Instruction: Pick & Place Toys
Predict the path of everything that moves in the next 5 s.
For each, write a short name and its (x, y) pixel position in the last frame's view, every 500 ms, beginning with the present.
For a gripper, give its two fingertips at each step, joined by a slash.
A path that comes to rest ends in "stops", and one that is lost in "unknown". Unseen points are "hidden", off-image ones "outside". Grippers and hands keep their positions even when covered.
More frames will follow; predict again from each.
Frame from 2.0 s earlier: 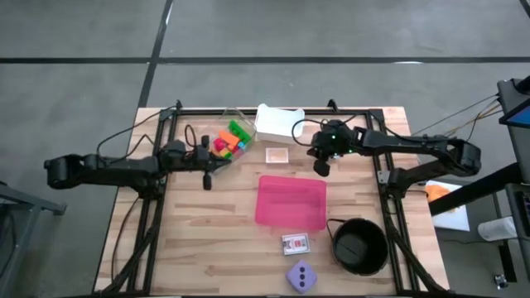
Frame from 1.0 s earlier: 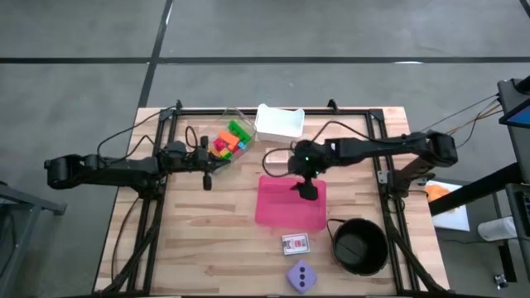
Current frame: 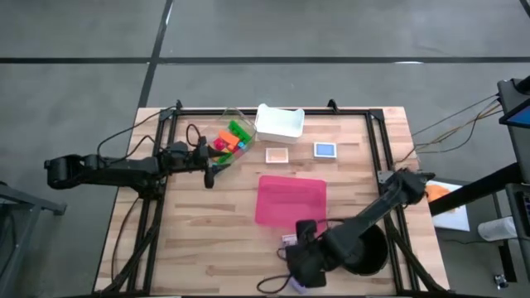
purple foam die: (301, 276) hidden (300, 276) (295, 268) (282, 252) (268, 235) (262, 232) stops
red and white card box: (296, 244) (296, 244) (296, 244) (295, 243) (295, 235) (295, 229) stops
pink plastic tray: (291, 203) (291, 203) (291, 203) (291, 203) (292, 199) (293, 192) stops
robot's left gripper: (228, 155)/(231, 165) (227, 153)/(230, 165) (226, 150)/(230, 162) (226, 151)/(230, 163) (226, 151)/(230, 163) (226, 151)/(230, 163) (226, 152)/(229, 164) (228, 158)/(230, 170) (234, 178)/(232, 192) (237, 196)/(236, 211) (254, 210)/(251, 224)
robot's right gripper: (302, 263)/(299, 245) (302, 286)/(299, 266) (305, 292)/(303, 273) (309, 283)/(307, 265) (287, 266)/(283, 250) (253, 236)/(249, 221) (211, 263)/(205, 244) (219, 236)/(215, 216) (279, 197)/(280, 178) (302, 188)/(304, 171) (301, 188)/(304, 170)

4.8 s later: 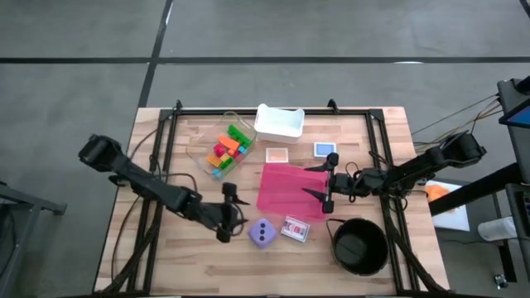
robot's left gripper: (249, 204)/(247, 219) (252, 218)/(248, 233) (254, 225)/(250, 239) (257, 222)/(254, 235) (255, 228)/(255, 229) (254, 228)/(254, 228) (254, 232)/(254, 234) (263, 221)/(258, 239) (268, 223)/(261, 241) (269, 221)/(263, 238) (269, 219)/(265, 235)

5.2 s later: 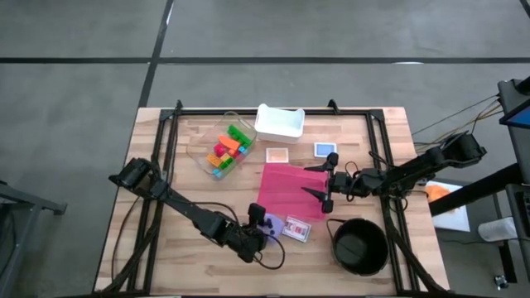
purple foam die: (271, 227) (271, 227) (271, 215) (272, 203) (272, 194) stops
robot's left gripper: (269, 221)/(265, 232) (268, 222)/(266, 231) (267, 223)/(265, 230) (267, 222)/(267, 222) (271, 196)/(271, 196) (269, 190)/(269, 190) (271, 189)/(270, 197) (242, 169)/(243, 178) (236, 167)/(236, 176) (232, 148)/(233, 156) (233, 141)/(233, 149)
robot's right gripper: (301, 187)/(303, 170) (301, 187)/(303, 170) (301, 187)/(303, 170) (301, 187)/(303, 170) (301, 187)/(303, 170) (301, 187)/(303, 170) (301, 191)/(302, 173) (304, 189)/(306, 172) (301, 172)/(306, 156) (294, 157)/(298, 142) (297, 149)/(302, 136)

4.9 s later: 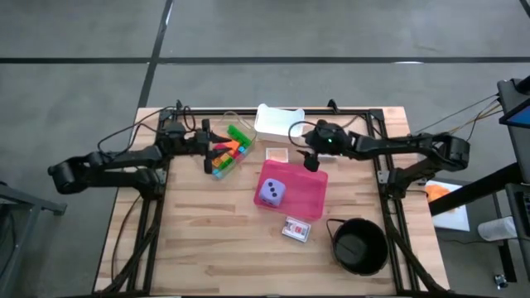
blue card deck: (325, 151) (325, 151) (325, 151) (324, 149) (322, 147) (321, 147) (321, 143) (320, 140) (319, 139) stops
robot's right gripper: (296, 151)/(301, 138) (316, 152)/(322, 140) (326, 156)/(331, 144) (326, 158)/(329, 145) (323, 149)/(325, 142) (323, 145)/(323, 144) (320, 137)/(320, 137) (336, 133)/(336, 133) (337, 141)/(337, 141) (331, 140)/(331, 140) (328, 140)/(328, 140)

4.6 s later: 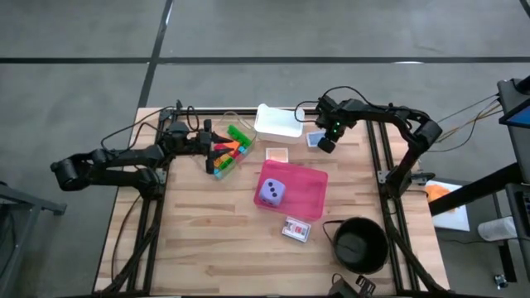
blue card deck: (318, 139) (315, 138) (312, 137) (308, 137) (307, 137) (307, 137) (307, 137) (307, 137) (310, 133) (297, 130) (284, 127)
robot's right gripper: (330, 139)/(330, 139) (330, 141)/(330, 141) (322, 141)/(322, 141) (315, 139)/(315, 139) (312, 140)/(312, 140) (310, 138)/(312, 134) (308, 146)/(313, 131) (308, 148)/(311, 136) (313, 143)/(316, 131) (307, 125)/(312, 112) (285, 124)/(288, 110)

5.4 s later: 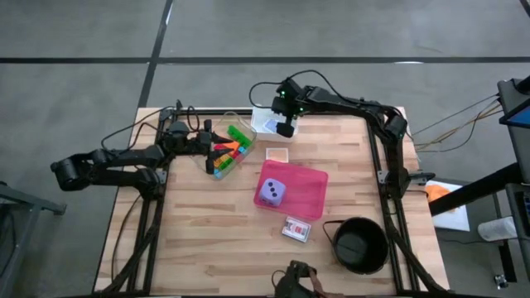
robot's right gripper: (276, 127)/(280, 110) (276, 144)/(277, 126) (267, 173)/(263, 152) (281, 206)/(278, 184) (288, 239)/(286, 216) (292, 252)/(291, 230) (293, 242)/(295, 221) (299, 238)/(301, 218) (298, 238)/(299, 219) (299, 241)/(299, 226) (291, 234)/(291, 233)

